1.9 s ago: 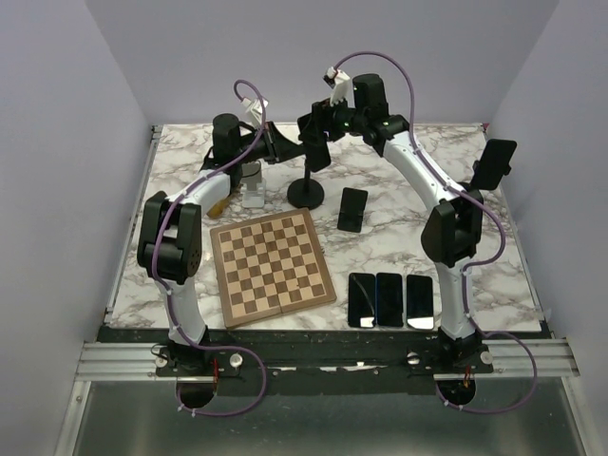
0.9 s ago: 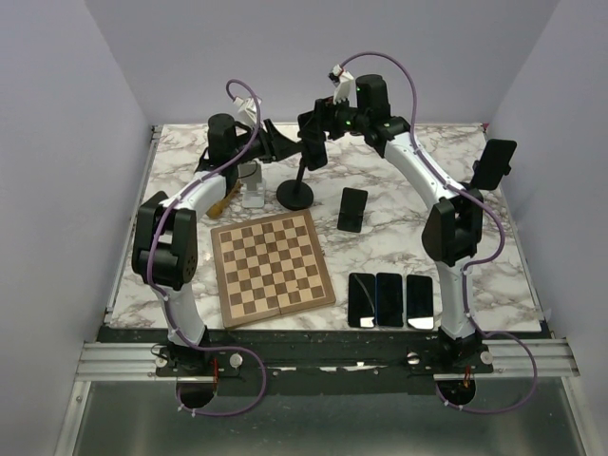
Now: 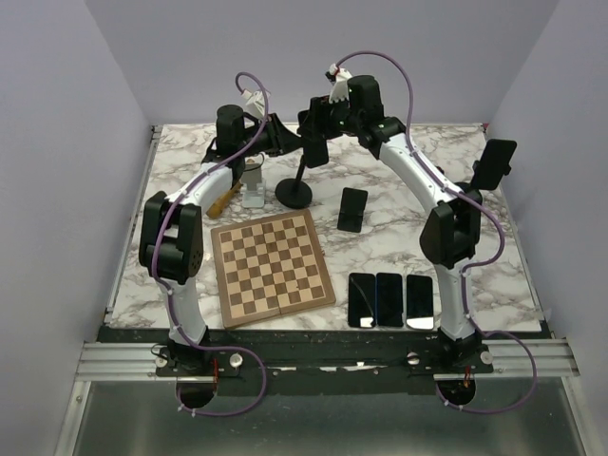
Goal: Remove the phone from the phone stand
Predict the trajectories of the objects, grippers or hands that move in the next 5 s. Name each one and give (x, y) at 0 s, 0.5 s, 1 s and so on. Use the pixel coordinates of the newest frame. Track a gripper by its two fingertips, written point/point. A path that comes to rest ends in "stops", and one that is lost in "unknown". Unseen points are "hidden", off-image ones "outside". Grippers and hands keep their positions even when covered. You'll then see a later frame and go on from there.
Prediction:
black phone: (314, 140) (314, 142) (308, 142) (308, 146) (315, 149) (322, 151) (321, 148) (317, 148) (312, 150) stops
black round-base phone stand: (299, 175) (301, 177) (307, 175) (313, 176) (318, 179) (321, 179) (321, 177) (315, 176) (311, 179) stops
robot's left gripper: (303, 142)/(306, 142) (301, 145)/(304, 145) (298, 146)/(300, 146) (290, 147)/(292, 146) (305, 152)/(305, 152) (295, 152)/(301, 149) (272, 157)/(281, 157) (262, 165)/(272, 165) (262, 165)/(272, 166) (257, 162)/(268, 163) (254, 161)/(266, 162)
robot's right gripper: (298, 132)/(317, 126) (300, 134)/(317, 127) (303, 135)/(315, 129) (308, 129)/(309, 128) (309, 129)/(331, 126) (316, 135)/(345, 138) (325, 133)/(332, 133) (322, 133)/(322, 133) (311, 141)/(329, 140) (302, 120)/(334, 130) (305, 133)/(337, 140)

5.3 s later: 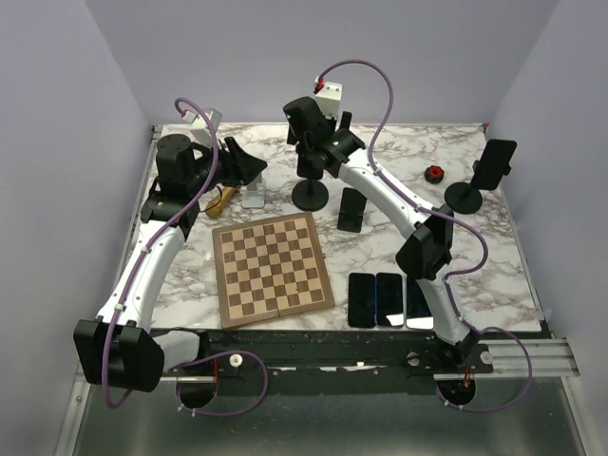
robot's left gripper: (254, 161)/(266, 162) (254, 161)/(266, 162) (254, 161)/(266, 162) (255, 161)/(266, 162) (259, 164)/(266, 164) (277, 171)/(283, 169) (290, 157)/(299, 156) (300, 154)/(306, 154) stops
robot's right gripper: (301, 132)/(333, 138) (300, 132)/(332, 138) (300, 132)/(331, 138) (301, 136)/(327, 139) (290, 138)/(316, 134) (289, 144)/(312, 135) (292, 144)/(314, 135) (292, 144)/(313, 135) (292, 142)/(313, 133) (299, 146)/(311, 135) (294, 149)/(304, 143)

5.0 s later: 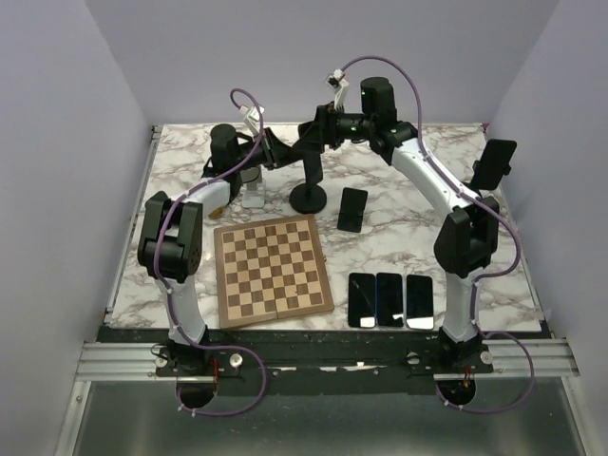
black phone: (311, 153) (363, 181) (417, 246) (430, 278) (428, 271) (438, 258) (448, 264) (449, 265) (449, 268) stops
black phone: (493, 164) (493, 164) (493, 164) (493, 164) (493, 164) (493, 164) (493, 164) (493, 164) (493, 164) (493, 164) (516, 167)
black round-base phone stand: (476, 186) (476, 186) (476, 186) (476, 186) (476, 186) (476, 186) (476, 186) (476, 186) (476, 186) (476, 186) (489, 190)
robot's left gripper: (302, 154)/(303, 154) (288, 153)/(302, 149) (271, 156)/(290, 153) (265, 177)/(285, 178) (270, 177)/(289, 181) (269, 179)/(291, 186) stops
robot's right gripper: (294, 147)/(304, 142) (342, 164)/(364, 161) (408, 248)/(437, 253) (424, 275)/(452, 279) (421, 263)/(447, 265) (435, 250)/(460, 244) (440, 257)/(465, 250) (437, 261)/(462, 254) (437, 262)/(462, 254) (435, 259)/(464, 251) (440, 224)/(467, 235)

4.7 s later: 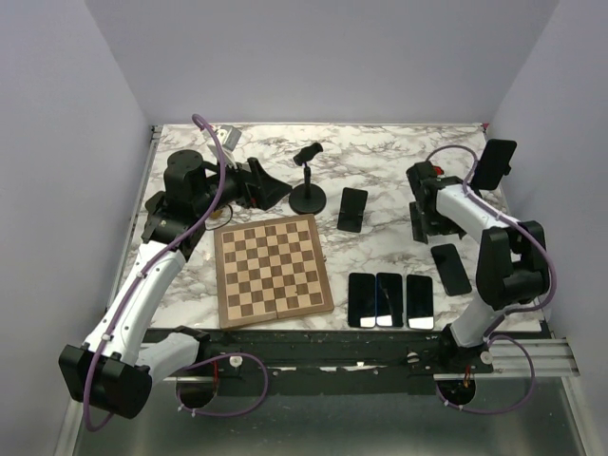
black phone: (493, 164) (527, 169) (534, 176) stops
black round-base phone stand: (476, 186) (496, 192) (502, 203) stops
robot's right gripper: (430, 242)/(461, 238) (447, 229)/(471, 244) (441, 237)/(463, 253) (439, 249)/(463, 265) (435, 252)/(458, 271) (468, 231)/(477, 245) (471, 252)/(475, 261) (469, 264)/(473, 273) (463, 262)/(468, 273) (461, 263)/(467, 274) (423, 228)/(432, 235)

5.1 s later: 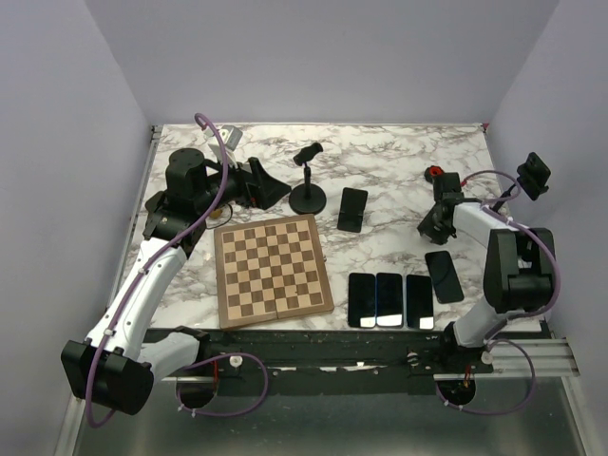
black phone: (444, 276) (450, 295) stops
black phone: (534, 176) (534, 176) (534, 176) hidden hidden hidden hidden hidden (517, 174) (492, 183) (439, 178)
black round-base phone stand: (502, 203) (502, 203) (502, 203) (502, 203) (502, 203) (502, 203) (501, 201) (496, 196) (488, 199) (461, 206) (413, 200)
robot's left gripper: (268, 180)/(290, 187) (268, 181)/(290, 187) (268, 181)/(290, 187) (265, 178)/(288, 186) (268, 178)/(290, 186) (279, 181)/(299, 191) (280, 181)/(301, 192) (280, 182)/(301, 192) (279, 181)/(300, 191) (276, 184)/(298, 193) (280, 184)/(302, 196)
robot's right gripper: (424, 234)/(433, 240) (445, 257)/(453, 266) (462, 193)/(488, 216) (501, 147)/(529, 172) (519, 157)/(558, 164) (530, 165)/(567, 163) (523, 171)/(554, 169) (533, 172)/(539, 172) (521, 167)/(522, 167) (497, 180)/(497, 180) (444, 176)/(444, 176)

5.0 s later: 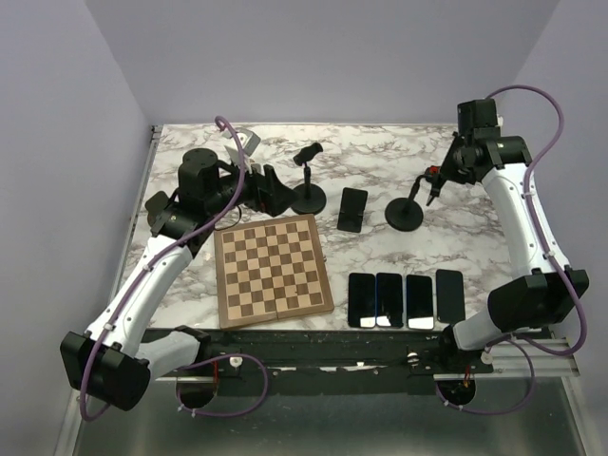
black phone: (440, 178) (432, 176) (432, 177) (434, 178) (435, 180) (433, 181) (409, 192) (404, 199) stops
black round-base phone stand: (413, 200) (407, 199) (407, 199) (409, 198) (411, 196) (411, 194) (393, 206) (389, 212) stops
robot's left gripper: (278, 183)/(300, 195) (306, 195)/(326, 212) (367, 189)/(391, 207) (421, 158)/(442, 171) (433, 166)/(447, 173) (431, 171)/(431, 171) (402, 176)/(402, 176) (395, 181)/(404, 185) (356, 163)/(372, 174) (339, 213)/(355, 224) (354, 219)/(368, 234)
robot's right gripper: (447, 176)/(447, 177) (408, 171)/(439, 183) (438, 145)/(472, 158) (482, 147)/(513, 170) (476, 154)/(507, 176) (453, 169)/(488, 185) (411, 187)/(443, 196) (406, 193)/(438, 198) (386, 199)/(417, 197) (387, 191)/(420, 188) (388, 185)/(421, 181)

